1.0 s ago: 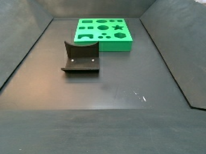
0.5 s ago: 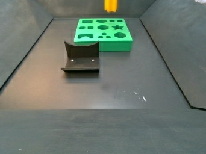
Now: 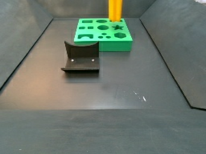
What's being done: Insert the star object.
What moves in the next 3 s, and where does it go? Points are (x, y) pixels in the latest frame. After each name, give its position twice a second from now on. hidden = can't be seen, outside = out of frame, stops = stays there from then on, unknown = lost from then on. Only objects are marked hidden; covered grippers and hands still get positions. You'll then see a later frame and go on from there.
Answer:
yellow star peg: (115, 10) (117, 14) (118, 14) (119, 15) (119, 15) (120, 16) (121, 16)

